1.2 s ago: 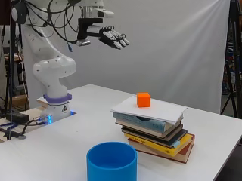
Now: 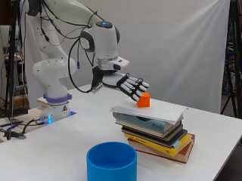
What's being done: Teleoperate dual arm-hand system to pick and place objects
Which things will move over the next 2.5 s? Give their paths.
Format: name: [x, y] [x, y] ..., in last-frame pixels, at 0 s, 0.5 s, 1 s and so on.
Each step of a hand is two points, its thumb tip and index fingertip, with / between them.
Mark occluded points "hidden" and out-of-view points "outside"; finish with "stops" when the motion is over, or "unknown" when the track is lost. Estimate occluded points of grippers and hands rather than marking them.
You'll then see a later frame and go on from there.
orange cube: [143, 100] [134, 85] [126, 69] [118, 93] [112, 142] [119, 163]
five-fingered robot hand: [134, 90]/[148, 86] [128, 80]/[141, 78] [122, 66]/[135, 68] [117, 90]/[133, 95] [116, 133]/[133, 139] [125, 124]/[144, 125]

